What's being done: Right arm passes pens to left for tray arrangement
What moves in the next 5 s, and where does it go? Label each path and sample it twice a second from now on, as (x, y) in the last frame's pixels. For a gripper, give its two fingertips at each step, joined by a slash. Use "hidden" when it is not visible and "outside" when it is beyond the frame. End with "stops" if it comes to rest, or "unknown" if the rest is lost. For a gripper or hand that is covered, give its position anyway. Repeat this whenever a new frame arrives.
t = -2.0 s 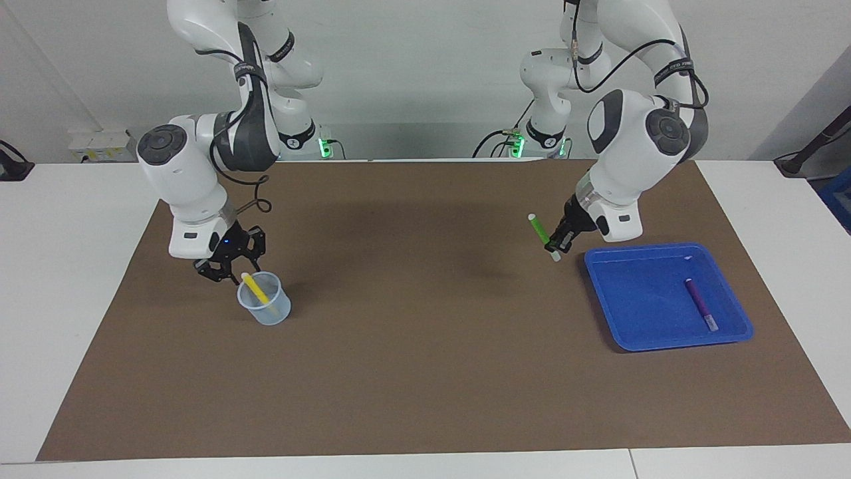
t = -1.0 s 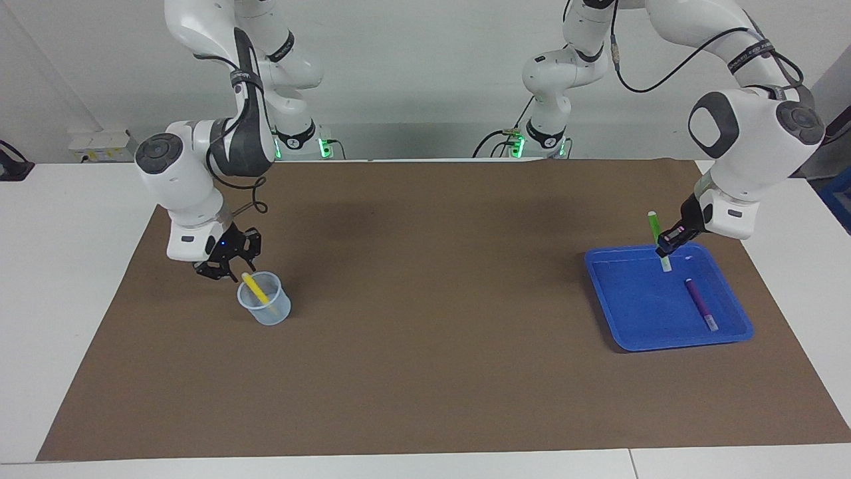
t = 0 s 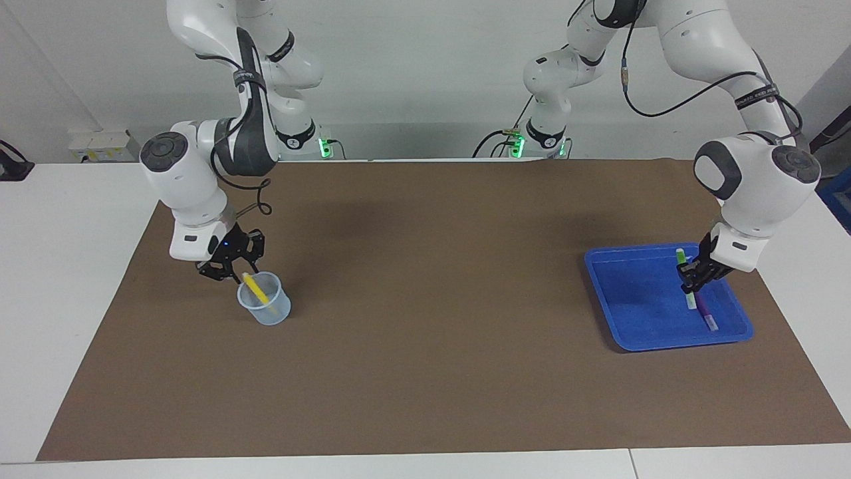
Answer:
green pen: (686, 278) (697, 299) (697, 302) (682, 303) (674, 305) stops
yellow pen: (262, 295) (262, 295) (262, 295) (259, 294) (250, 276) (245, 236) (308, 229) (378, 227) (418, 223) (439, 222) (453, 223)
robot's left gripper: (688, 291)/(694, 290) (700, 311)/(706, 310) (698, 314)/(704, 313) (685, 314)/(691, 313) (678, 314)/(687, 312) (672, 311)/(688, 308) (689, 296)/(706, 292) (633, 294)/(651, 278) (587, 289)/(597, 261) (515, 265)/(515, 232) (468, 249)/(466, 217)
robot's right gripper: (238, 281)/(255, 271) (241, 281)/(253, 274) (243, 279)/(250, 275) (239, 277)/(246, 273) (231, 259)/(239, 255) (229, 220)/(237, 216) (289, 210)/(297, 206) (366, 202)/(373, 200) (406, 197)/(413, 196) (427, 196)/(433, 196) (439, 196)/(445, 196)

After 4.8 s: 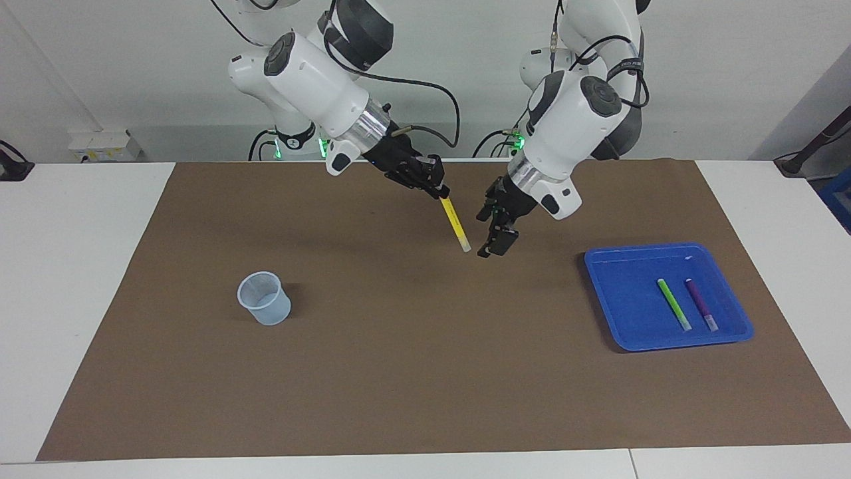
yellow pen: (453, 222) (453, 224) (453, 224) (453, 224) (453, 224) (455, 221) (456, 217) (457, 215) (471, 215) (526, 221) (595, 233)
robot's left gripper: (483, 255)/(480, 221) (457, 244)/(455, 218) (450, 237)/(449, 215) (458, 228)/(456, 208) (452, 226)/(450, 206) (448, 224)/(447, 209) (449, 220)/(448, 213) (447, 219)/(447, 213) (459, 216)/(460, 210) (513, 219)/(517, 215) (591, 229)/(595, 226)
robot's right gripper: (440, 195)/(446, 195) (439, 197)/(445, 196) (439, 197)/(445, 196) (439, 197)/(445, 196) (439, 197)/(445, 196) (439, 197)/(445, 196) (437, 199)/(443, 199) (423, 200)/(448, 198) (362, 216)/(399, 210) (257, 213)/(298, 208) (195, 200)/(241, 198)

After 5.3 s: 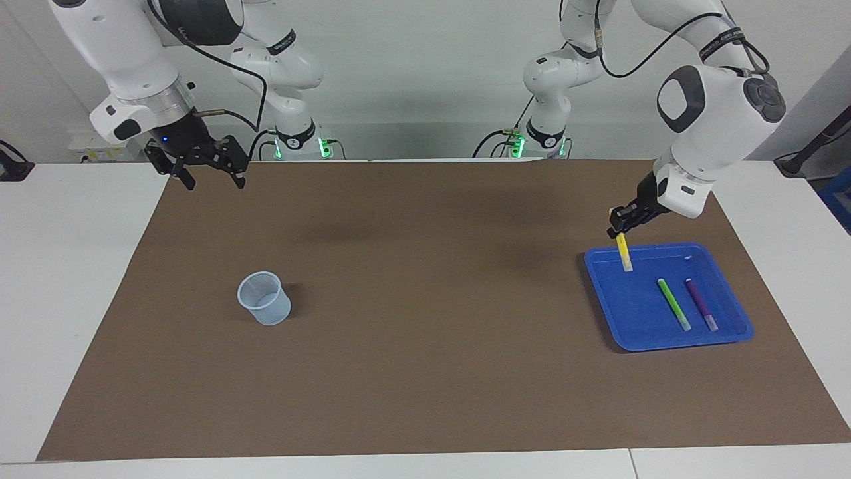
yellow pen: (621, 239) (648, 265) (652, 295) (642, 311) (637, 309) stops
robot's left gripper: (611, 235)/(617, 233) (641, 259)/(648, 258) (644, 293)/(650, 292) (635, 310)/(641, 309) (630, 304)/(636, 303) (623, 301)/(645, 299) (637, 284)/(668, 280) (654, 246)/(689, 241) (640, 220)/(676, 212) (626, 208)/(663, 200) (624, 179)/(664, 172)

